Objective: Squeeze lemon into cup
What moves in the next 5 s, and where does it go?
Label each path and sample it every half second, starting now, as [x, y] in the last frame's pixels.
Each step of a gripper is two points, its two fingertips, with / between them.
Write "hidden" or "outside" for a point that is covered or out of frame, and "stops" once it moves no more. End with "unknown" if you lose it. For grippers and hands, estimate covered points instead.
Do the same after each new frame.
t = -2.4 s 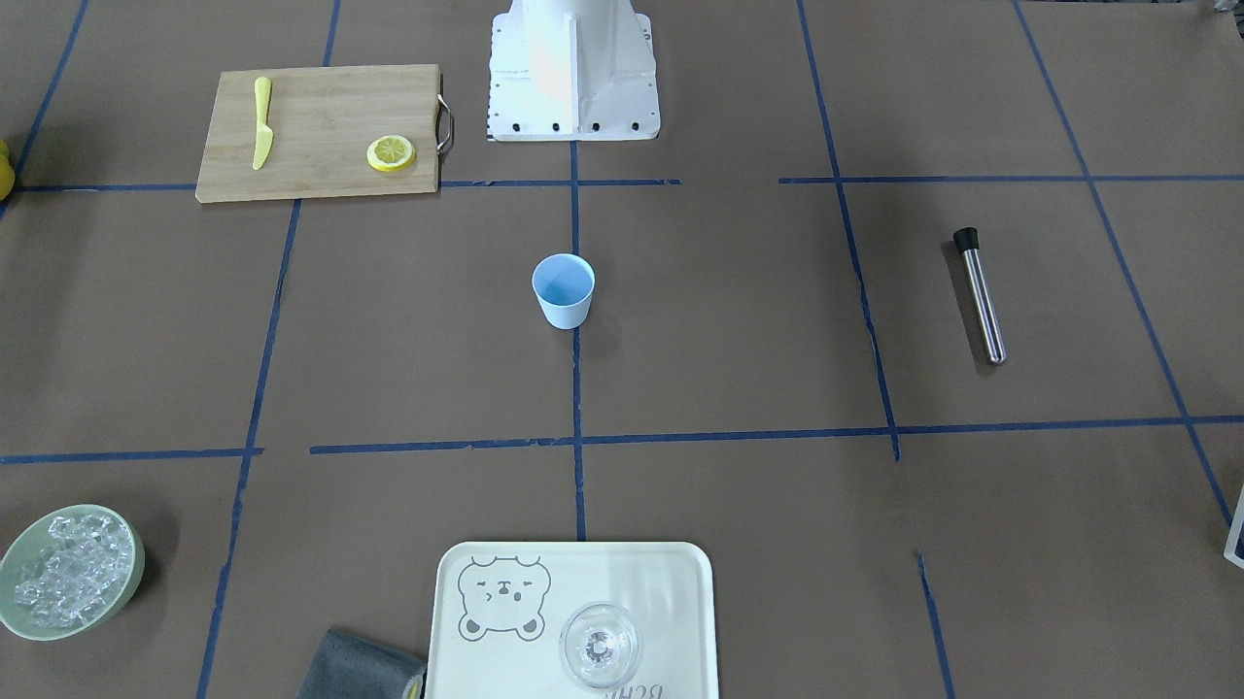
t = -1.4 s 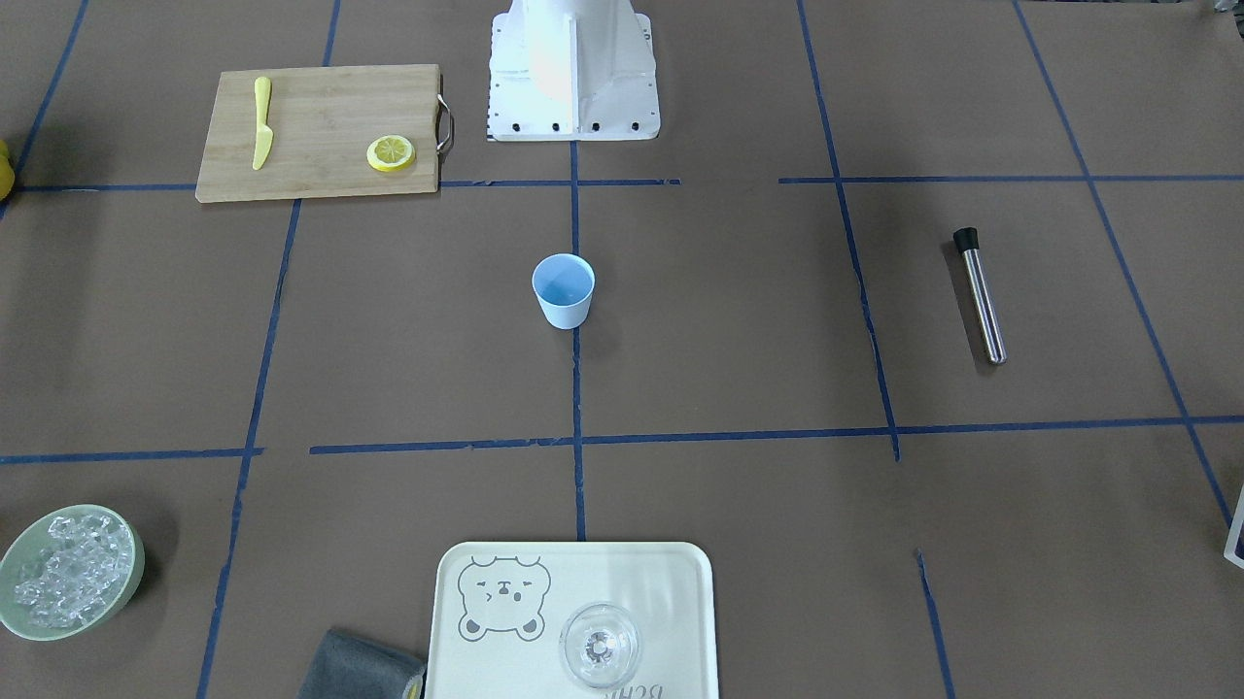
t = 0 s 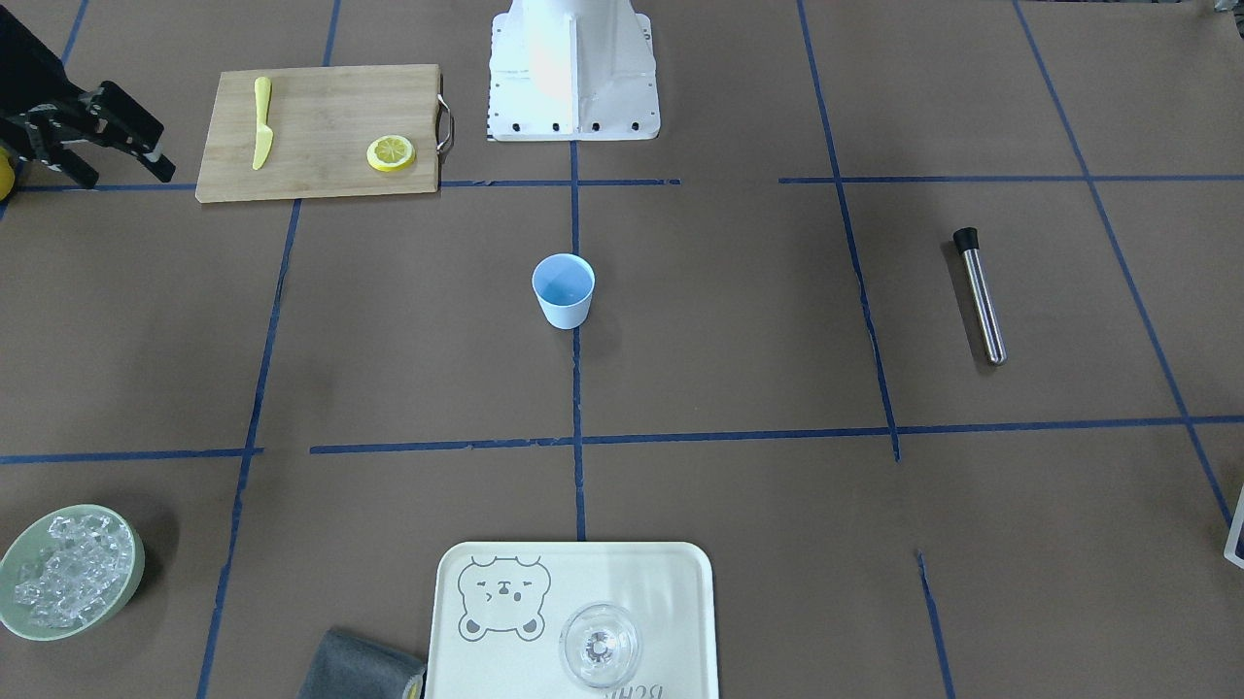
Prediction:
robot's right gripper: [173, 178]/[101, 184] [320, 160]/[254, 163] [387, 135]/[326, 138] [411, 141]/[352, 144] [412, 145]/[354, 147] [423, 145]/[364, 147] [427, 147]/[368, 148] [423, 151]/[364, 152] [419, 156]/[363, 156] [410, 161]/[371, 161] [402, 163]/[371, 163]

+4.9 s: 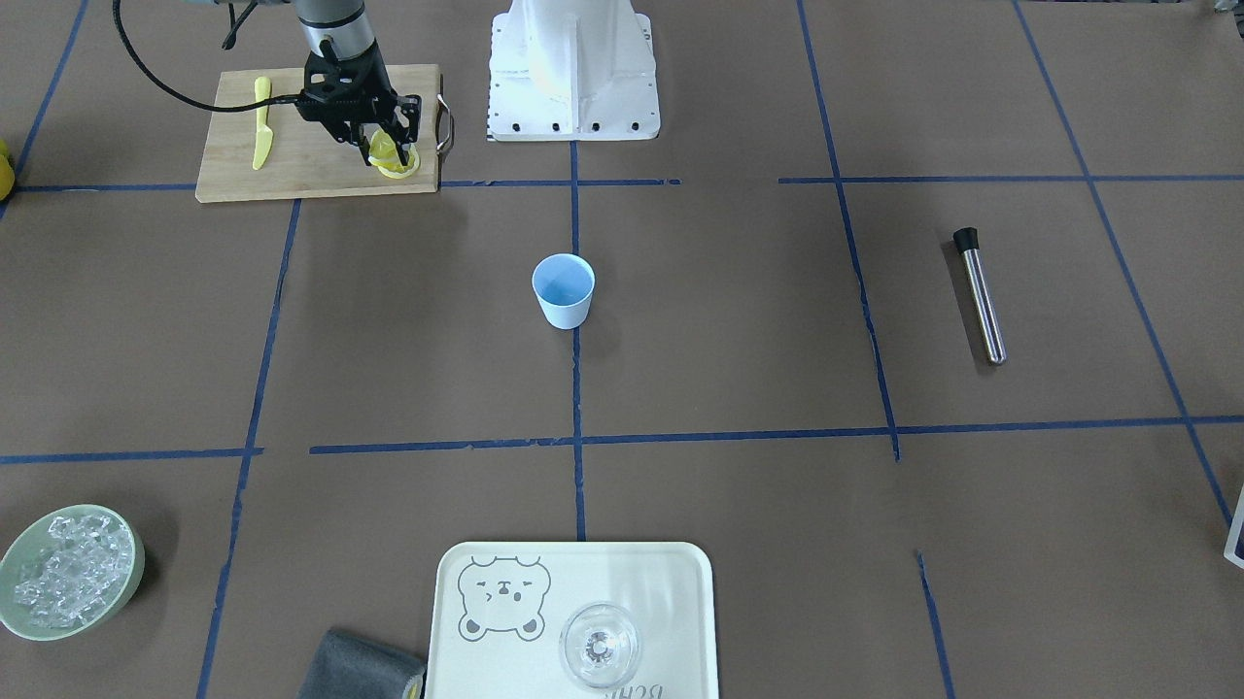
yellow lemon slice: [385, 148] [400, 148] [414, 149] [448, 177] [501, 233] [554, 289] [564, 278] [565, 281] [564, 287] stops
robot's left gripper: outside outside outside outside outside outside outside outside outside outside outside/[1164, 271]
robot's right gripper: [404, 163]/[372, 163] [393, 151]/[371, 150] [408, 150]/[385, 149] [476, 189]/[450, 188] [529, 257]/[501, 255] [572, 306]/[541, 303] [584, 287]/[552, 284] [581, 276]/[549, 273] [595, 272]/[533, 266] [573, 282]/[501, 275] [447, 310]/[367, 307]

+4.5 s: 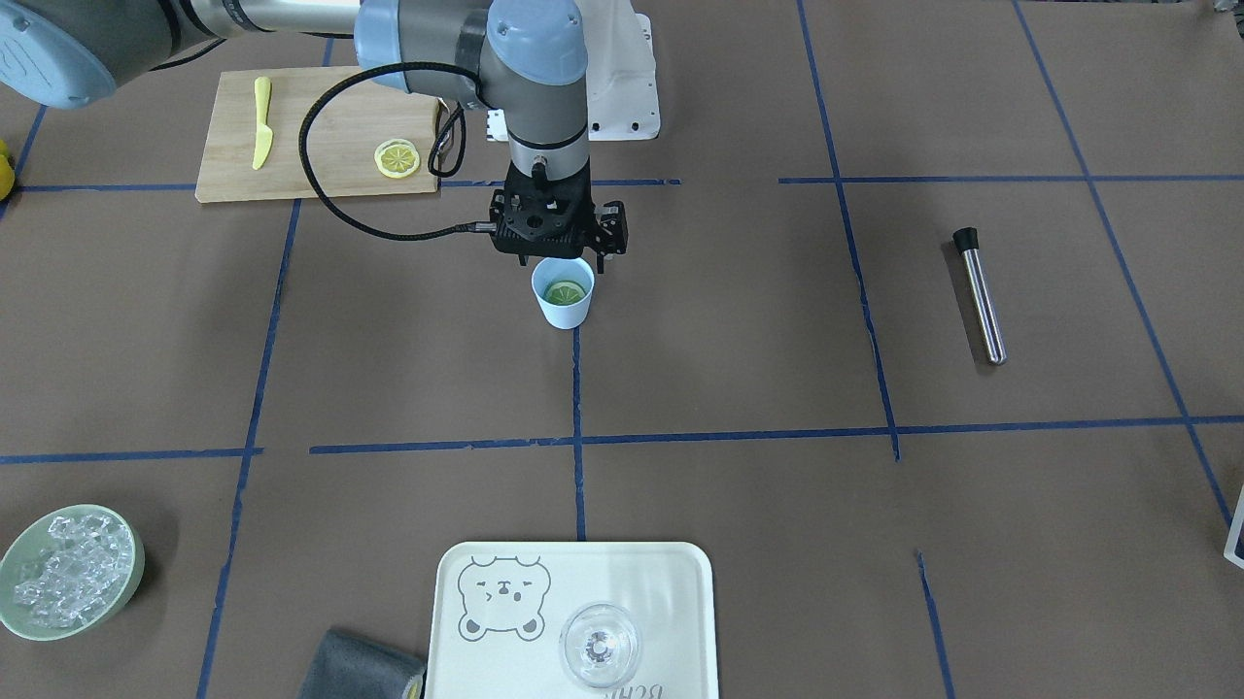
robot's left gripper: outside outside/[1170, 270] [1127, 293]/[1054, 278] [1030, 291]/[963, 280] [1038, 318]/[972, 311] [1043, 324]/[979, 320] [1037, 333]/[973, 329] [1030, 335]/[967, 331] [1025, 334]/[964, 330] [1016, 335]/[968, 331] [1000, 334]/[978, 333]
robot's right gripper: [578, 282]/[505, 274] [454, 308]/[374, 304] [270, 350]/[177, 355] [82, 365]/outside outside outside stops

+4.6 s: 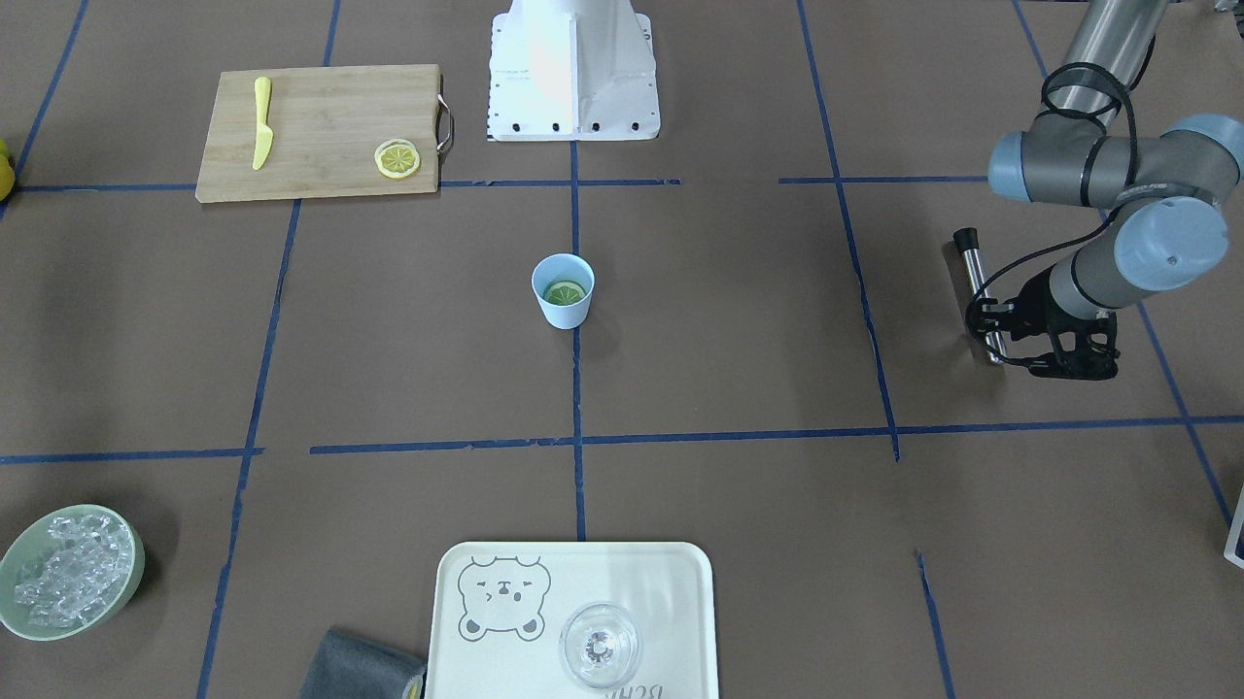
steel muddler with black tip: [980, 295] [978, 294] [975, 294] [956, 299] [865, 323] [747, 308] [668, 278] [608, 241] [585, 230] [578, 229] [570, 227]
robot's left gripper: [1011, 335]/[971, 332] [999, 334]/[979, 332] [994, 326]/[973, 325] [975, 346]/[949, 343] [878, 354]/[849, 354] [767, 329]/[736, 328] [677, 280]/[645, 271] [621, 222]/[589, 208] [608, 204]/[578, 193] [604, 211]/[575, 202] [585, 205]/[558, 197]

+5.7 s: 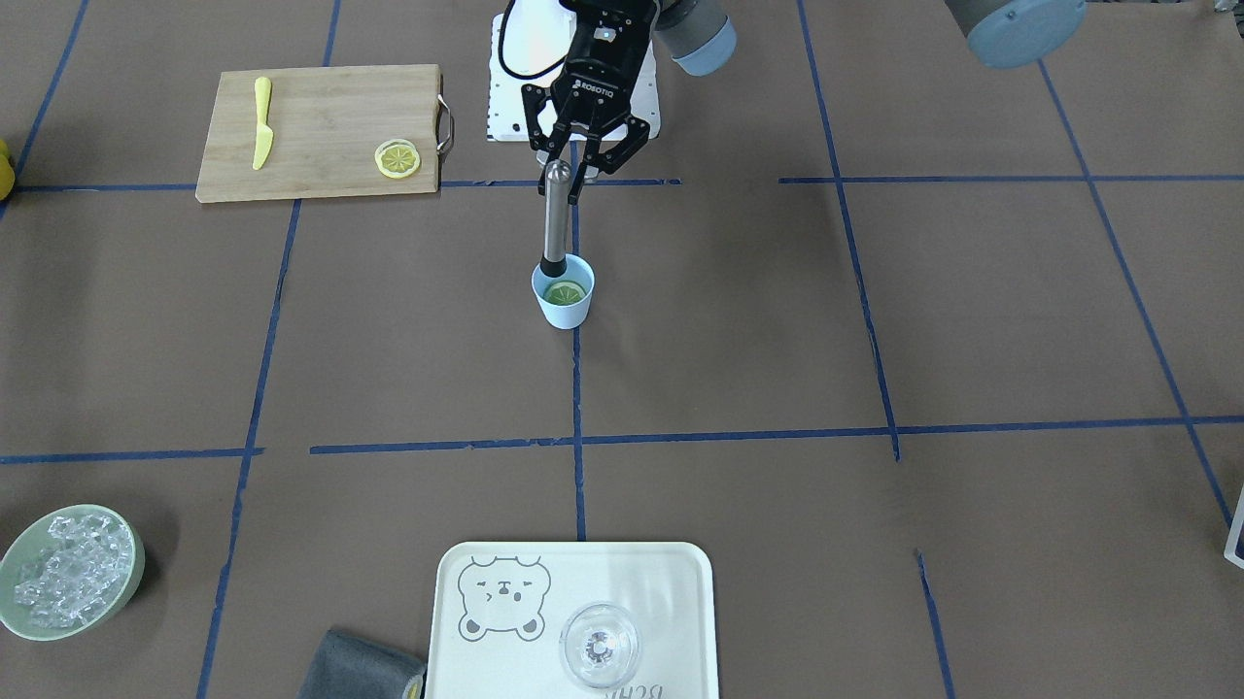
steel muddler with black tip: [556, 217] [557, 225] [558, 233] [560, 240] [565, 255] [559, 244] [581, 239] [617, 239] [653, 239] [752, 254] [859, 267]
robot's left gripper: [567, 198]/[541, 190] [567, 208]/[542, 200] [567, 213]/[542, 206] [569, 227]/[545, 219] [575, 245]/[551, 238] [564, 224]/[539, 215] [569, 204]/[542, 194] [594, 183]/[566, 169] [659, 211]/[631, 195] [756, 242]/[729, 226] [883, 260]/[857, 243]

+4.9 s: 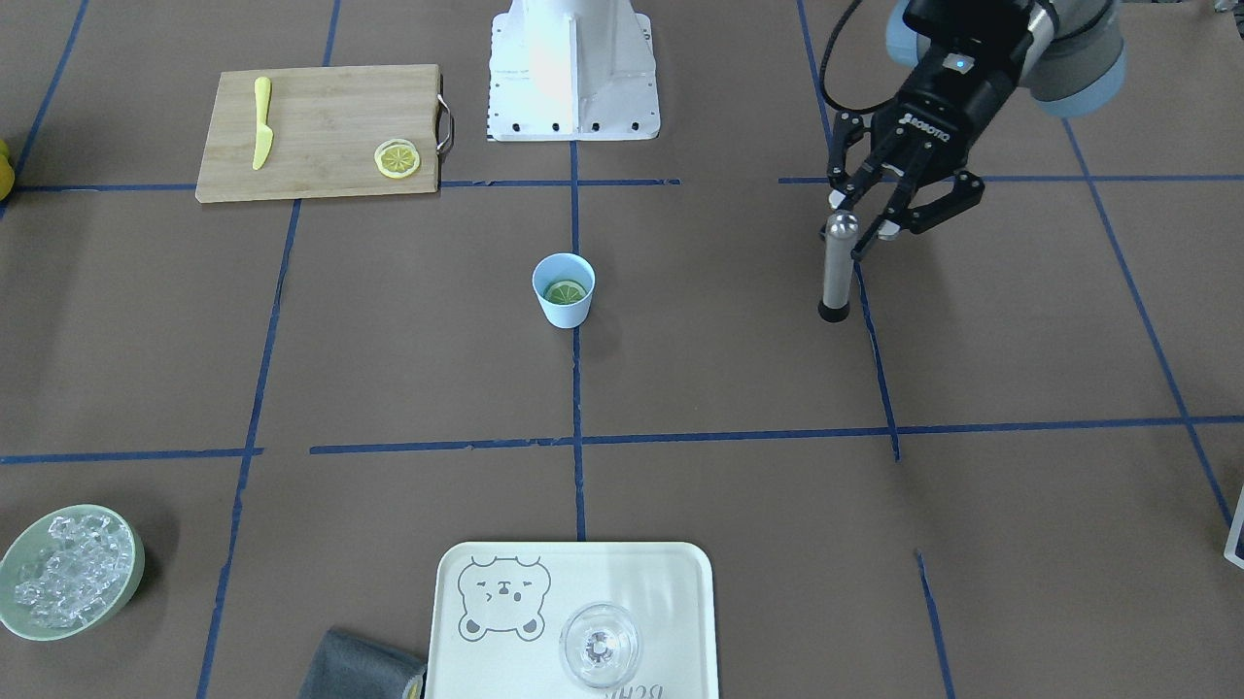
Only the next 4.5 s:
steel muddler with black tip: [838, 268] [942, 261] [1015, 261] [1021, 275] [1027, 288] [1003, 293] [989, 294] [974, 295] stops
robot's left gripper: [847, 256]/[820, 239] [977, 260]/[953, 242] [1046, 285]/[1021, 272] [1069, 306]/[1043, 300] [1076, 331]/[1053, 329] [1012, 331]/[991, 332] [989, 331]/[969, 331] [992, 338]/[971, 338] [1010, 336]/[960, 337] [1052, 339]/[983, 340]

